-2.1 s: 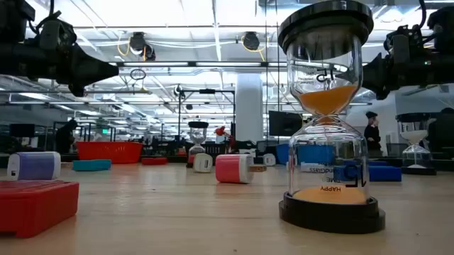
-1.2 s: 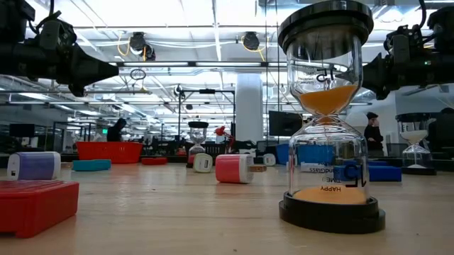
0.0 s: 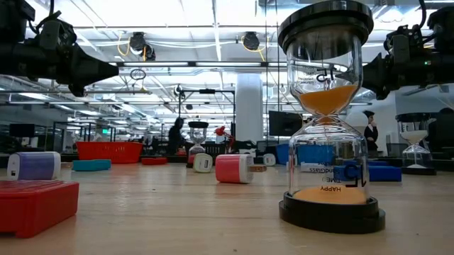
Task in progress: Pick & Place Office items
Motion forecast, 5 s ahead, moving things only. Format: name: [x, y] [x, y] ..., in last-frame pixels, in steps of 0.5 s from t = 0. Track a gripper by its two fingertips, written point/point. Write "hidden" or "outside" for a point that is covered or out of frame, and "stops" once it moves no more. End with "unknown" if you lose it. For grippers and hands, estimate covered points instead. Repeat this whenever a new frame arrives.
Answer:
robot's right gripper: [345, 98]/[345, 99] [345, 98]/[345, 98] [345, 98]/[345, 98] [345, 98]/[345, 99] [345, 98]/[345, 98] [345, 98]/[345, 98] [357, 38]/[357, 38] [335, 54]/[335, 54] [305, 75]/[305, 75] [335, 101]/[335, 101] [400, 98]/[404, 97]

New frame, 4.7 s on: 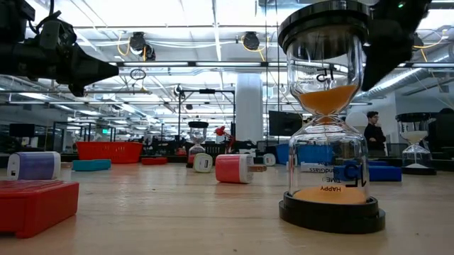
hourglass with white sand: [416, 144] [416, 144] [415, 144] [414, 144] [398, 128] [362, 120] [327, 120] [318, 131] [316, 136] [316, 137] hidden
robot's right gripper: [366, 100]/[366, 100] [408, 101]/[417, 100] [417, 133]/[429, 128] [411, 155]/[421, 151] [400, 145]/[407, 143] [311, 93]/[320, 96] [307, 134]/[316, 134] [307, 148]/[316, 148] [308, 151]/[316, 151] [309, 153]/[319, 152] [308, 144]/[322, 142]

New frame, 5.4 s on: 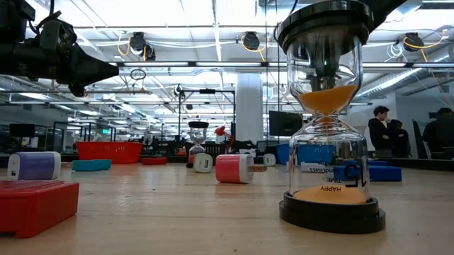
robot's left gripper: [119, 72]/[119, 70] [119, 72]/[119, 70] [119, 72]/[119, 70] [119, 72]/[119, 70] [119, 72]/[119, 70] [119, 72]/[119, 70] [117, 43]/[116, 40] [120, 53]/[120, 51] [139, 60]/[139, 59] [133, 89]/[133, 88] [129, 99]/[129, 99]
robot's right gripper: [310, 110]/[321, 109] [300, 95]/[300, 95] [303, 77]/[303, 77] [302, 72]/[302, 72] [299, 75]/[299, 75] [306, 64]/[306, 65] [312, 79]/[312, 79] stops

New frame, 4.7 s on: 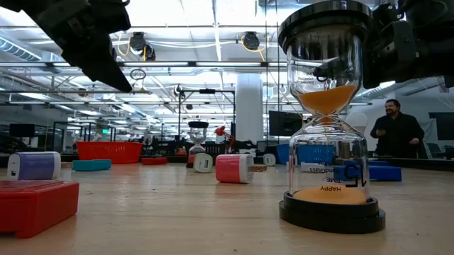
small teal box: [92, 165] [92, 165] [92, 165] [92, 165] [92, 165] [92, 165] [92, 165] [94, 165] [103, 161] [106, 154] hidden
robot's left gripper: [131, 90]/[131, 90] [132, 101]/[132, 100] [124, 125]/[134, 115] [104, 143]/[116, 139] [87, 150]/[106, 148] [83, 158]/[103, 159] [84, 170]/[102, 173] [87, 172]/[96, 174] [107, 163]/[109, 166] [110, 155]/[114, 159] [126, 112]/[134, 113]

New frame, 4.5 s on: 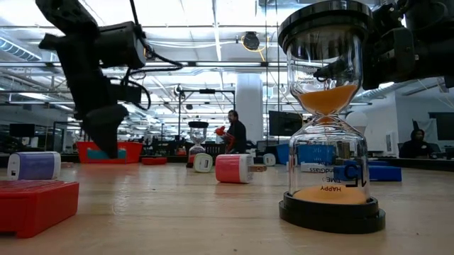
robot's left gripper: [110, 155]/[114, 159] [126, 112]/[134, 113] [123, 134]/[132, 135] [118, 151]/[128, 152] [120, 152]/[129, 152] [122, 152]/[132, 152] [122, 152]/[136, 152] [125, 125]/[136, 125] [171, 95]/[172, 94] [175, 93]/[175, 93] [191, 93]/[191, 93]

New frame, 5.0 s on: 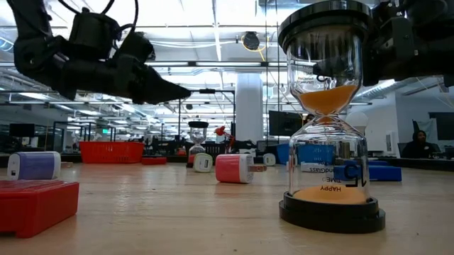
purple and white charger: hidden hidden hidden hidden hidden hidden hidden [383, 160] [347, 160] stops
robot's left gripper: [191, 93]/[191, 93] [193, 106]/[192, 106] stops
robot's right gripper: [312, 76]/[312, 76] [303, 96]/[303, 96] [375, 126]/[375, 126] outside outside outside outside [372, 179]/[375, 175] [364, 185]/[368, 181] [334, 143]/[337, 140] [351, 145]/[351, 145]

